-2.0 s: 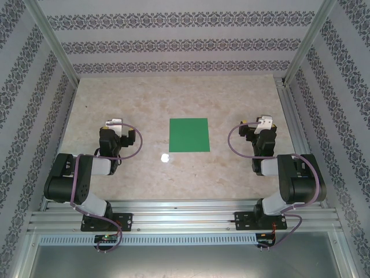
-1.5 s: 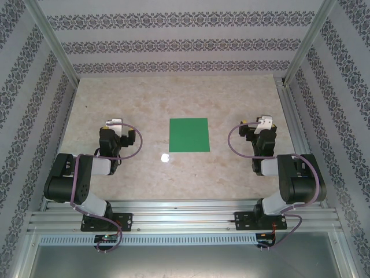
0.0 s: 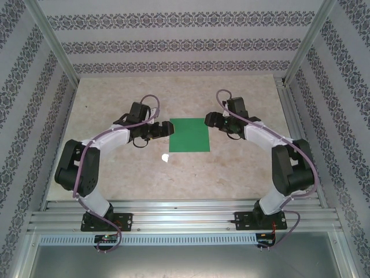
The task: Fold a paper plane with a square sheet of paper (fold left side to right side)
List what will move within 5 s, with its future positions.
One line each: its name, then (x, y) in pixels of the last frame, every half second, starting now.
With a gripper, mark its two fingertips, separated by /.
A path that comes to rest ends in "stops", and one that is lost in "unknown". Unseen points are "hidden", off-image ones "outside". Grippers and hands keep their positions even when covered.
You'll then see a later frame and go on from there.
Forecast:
green square paper sheet: (189, 135) (189, 135) (190, 135) (191, 134) (198, 129) (203, 122) (203, 112) (203, 106) (200, 111) (189, 124) (179, 136)
robot's left gripper: (159, 136)/(173, 131) (173, 141)/(185, 137) (175, 144)/(187, 141) (176, 144)/(189, 141) (175, 141)/(188, 137) (162, 130)/(172, 123) (176, 123)/(181, 114) (186, 118)/(189, 110) (191, 117)/(192, 113) (191, 118)/(191, 118) (173, 131)/(173, 131)
robot's right gripper: (207, 121)/(219, 125) (198, 116)/(210, 118) (194, 121)/(207, 123) (193, 123)/(204, 125) (196, 125)/(199, 126) (208, 112)/(210, 114) (211, 94)/(211, 96) (209, 93)/(208, 95) (212, 94)/(212, 97) (220, 101)/(220, 105) (226, 121)/(236, 129)

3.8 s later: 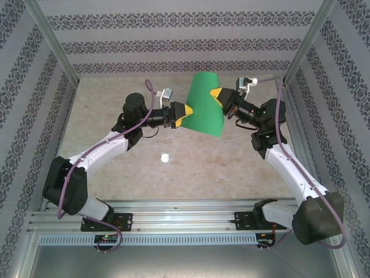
green square paper sheet: (204, 105) (193, 118) (183, 131) (172, 144) (172, 146) (172, 148) (172, 148) (173, 148) (172, 148) (173, 147) (174, 145)
robot's left gripper: (190, 118)/(192, 112) (191, 117)/(192, 116) (182, 123)/(182, 123) (160, 141)/(161, 141) (162, 146)/(163, 146) (163, 147)/(164, 147) (164, 147)/(164, 148) (164, 149)/(164, 149) (163, 147)/(170, 150) (155, 140)/(166, 141) (158, 149)/(166, 149)
robot's right gripper: (210, 93)/(209, 95) (219, 98)/(219, 100) (223, 110)/(230, 119) (219, 133)/(228, 142) (194, 128)/(199, 137) (170, 120)/(175, 127) (168, 126)/(170, 129) (169, 128)/(170, 129) (170, 129)/(170, 129) (177, 125)/(177, 125) (179, 132)/(179, 132)

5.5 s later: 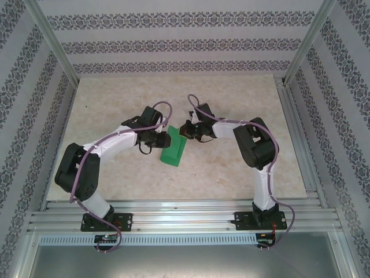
robot's left gripper: (164, 144)/(169, 144) (167, 148)/(171, 149) (169, 151)/(173, 151) (169, 153)/(173, 153) stops
robot's right gripper: (179, 134)/(179, 134) (179, 134)/(179, 134) (181, 137)/(181, 137) (181, 137)/(181, 137) (181, 136)/(181, 136) (182, 138)/(182, 138) (183, 138)/(183, 138) (184, 138)/(184, 138) (183, 138)/(184, 138) (187, 133)/(190, 135) (185, 134)/(187, 135)

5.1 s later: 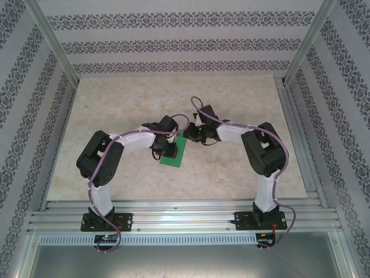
robot's left gripper: (169, 155)/(174, 156) (170, 155)/(174, 156) (170, 155)/(175, 156) (173, 148)/(177, 148) (176, 147)/(179, 147) (171, 150)/(175, 150) (165, 152)/(169, 152) (159, 157)/(163, 157) (152, 155)/(156, 154) (166, 156)/(168, 155) (166, 157)/(168, 157)
robot's right gripper: (184, 136)/(185, 137) (180, 142)/(181, 142) stops

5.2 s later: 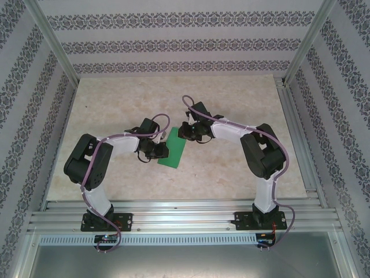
robot's left gripper: (166, 157)/(168, 157) (166, 157)/(168, 157) (166, 157)/(168, 157) (166, 156)/(168, 156) (166, 156)/(168, 156) (166, 156)/(168, 156) (165, 154)/(168, 153) (169, 141)/(170, 141) (171, 136)/(171, 136) (170, 135)/(171, 135) (165, 136)/(167, 136)
robot's right gripper: (179, 137)/(181, 137) (169, 140)/(169, 141) (165, 139)/(166, 139) (166, 131)/(167, 131) (177, 127)/(180, 129) (173, 141)/(174, 141) stops

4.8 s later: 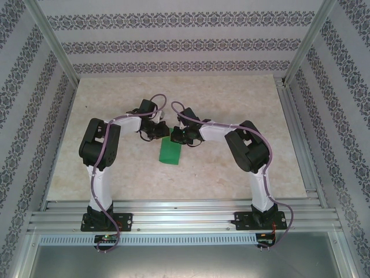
robot's left gripper: (167, 136)/(168, 135) (158, 136)/(160, 136) (159, 136)/(159, 136) (165, 142)/(165, 142) (164, 146)/(165, 145) (161, 152)/(163, 152) (166, 147)/(166, 146) stops
robot's right gripper: (172, 141)/(174, 141) (172, 141)/(173, 141) (172, 141)/(173, 142) (172, 141)/(173, 142) (172, 142)/(173, 142) (172, 142)/(173, 142) (171, 142)/(173, 142) (171, 142)/(173, 143) (171, 141)/(173, 142) (174, 141)/(174, 141) (164, 154)/(164, 154)

